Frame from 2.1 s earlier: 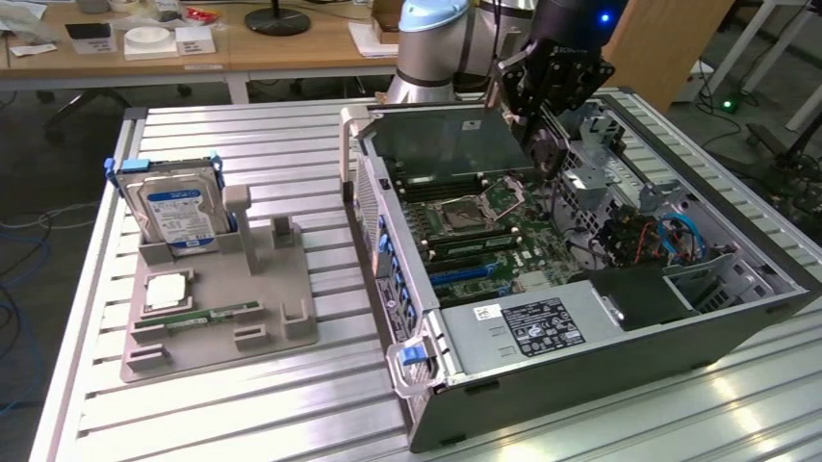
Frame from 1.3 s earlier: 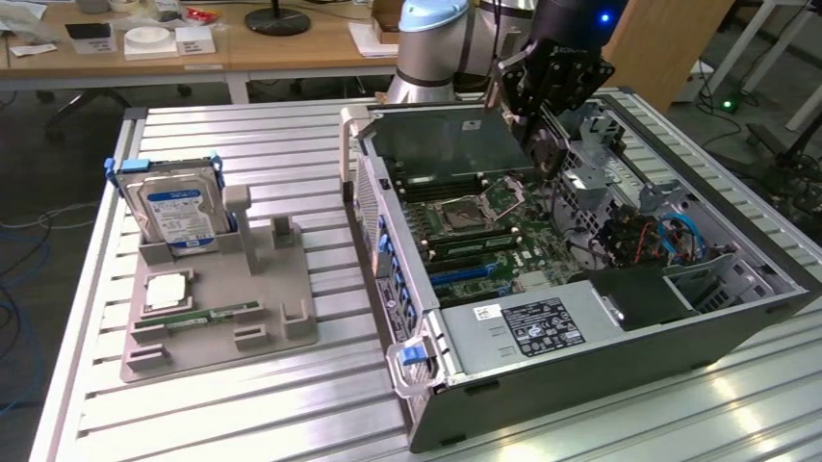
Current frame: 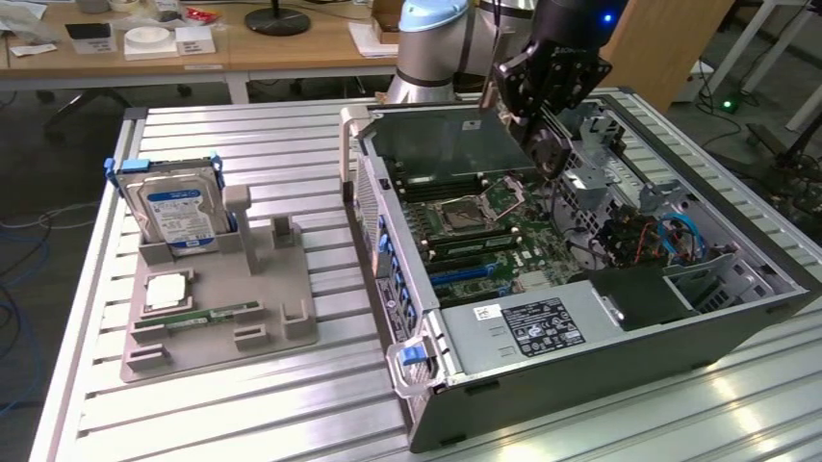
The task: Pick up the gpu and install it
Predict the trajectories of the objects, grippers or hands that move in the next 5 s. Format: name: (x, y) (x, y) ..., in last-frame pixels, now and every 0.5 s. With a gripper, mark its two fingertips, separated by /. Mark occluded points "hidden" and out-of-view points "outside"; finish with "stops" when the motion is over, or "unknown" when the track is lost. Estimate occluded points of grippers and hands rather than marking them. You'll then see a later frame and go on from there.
graphics card: (536, 131) (534, 130) (532, 129) (530, 128) (528, 127) (526, 126) (524, 126) (521, 124) stops

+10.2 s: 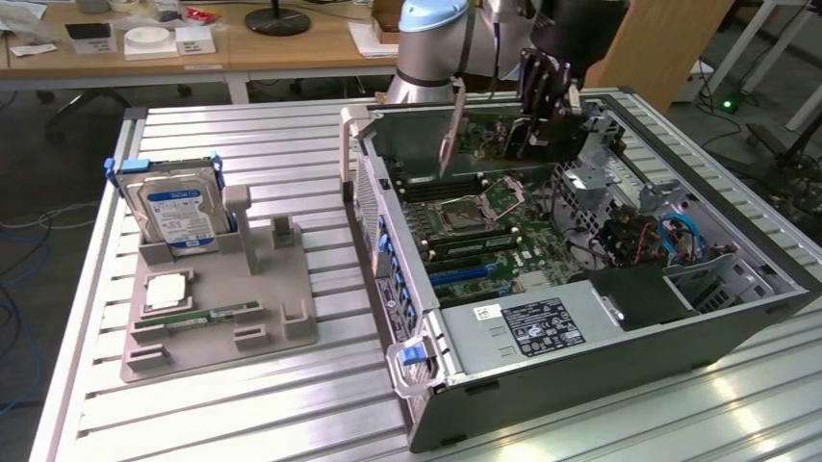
graphics card: (516, 136) (516, 141) (515, 145) (514, 149) (513, 152) (511, 155) (510, 159) (507, 164) (504, 168) (501, 173) (498, 178)
gripper: (522, 146)/(526, 156) (520, 150)/(525, 160) (519, 153)/(525, 163) (520, 154)/(527, 164) (519, 155)/(526, 165) (518, 159)/(525, 169) (517, 164)/(523, 174) (514, 170)/(521, 180) (512, 172)/(518, 182) (508, 178)/(514, 188) (505, 183)/(511, 193)

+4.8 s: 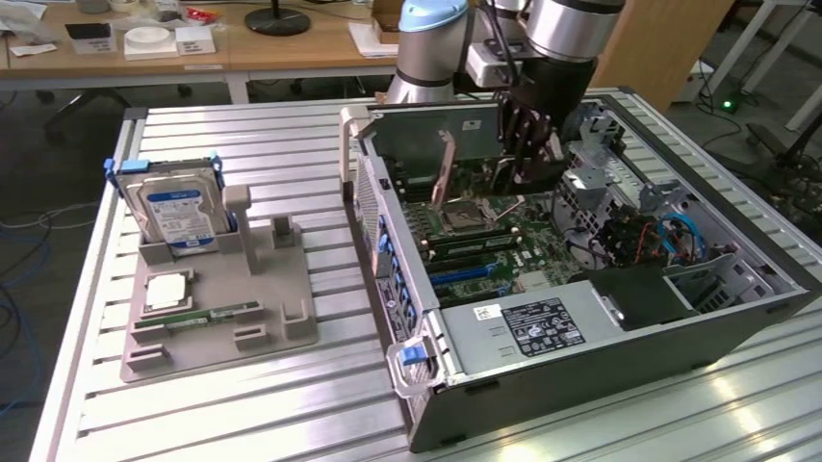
graphics card: (500, 176) (496, 180) (495, 186) (495, 193) (492, 198) (490, 204) (484, 210) (479, 215) (476, 219) (476, 223) (476, 228)
gripper: (506, 182)/(511, 192) (503, 186)/(509, 196) (501, 189)/(506, 199) (504, 197)/(509, 207) (501, 202)/(506, 213) (499, 206)/(505, 216) (492, 212)/(497, 222) (486, 216)/(491, 227) (484, 222)/(490, 232) (483, 226)/(488, 237) (484, 231)/(490, 242)

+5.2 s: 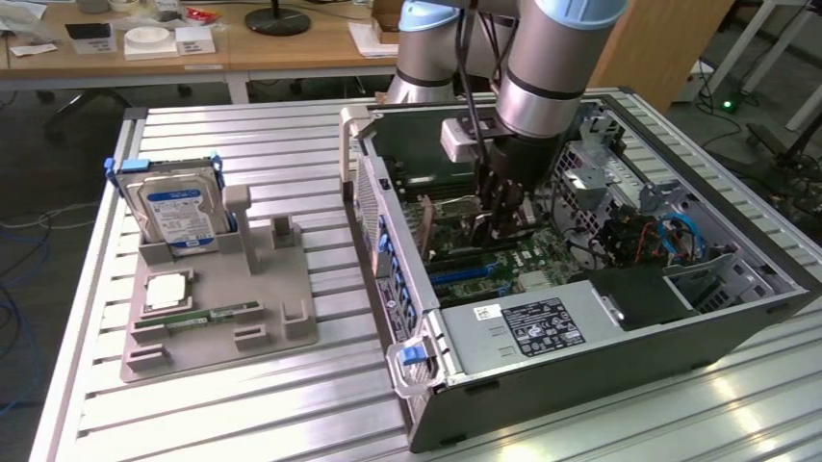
graphics card: (477, 230) (475, 233) (475, 236) (475, 239) (474, 241) (473, 243) (473, 245) (470, 247) stops
gripper: (485, 233)/(490, 243) (483, 235)/(488, 246) (483, 237)/(488, 248) (483, 241)/(488, 251) (479, 242)/(484, 253) (480, 246)/(485, 257) (480, 247)/(485, 258) (477, 248)/(482, 259) (476, 251)/(481, 262) stops

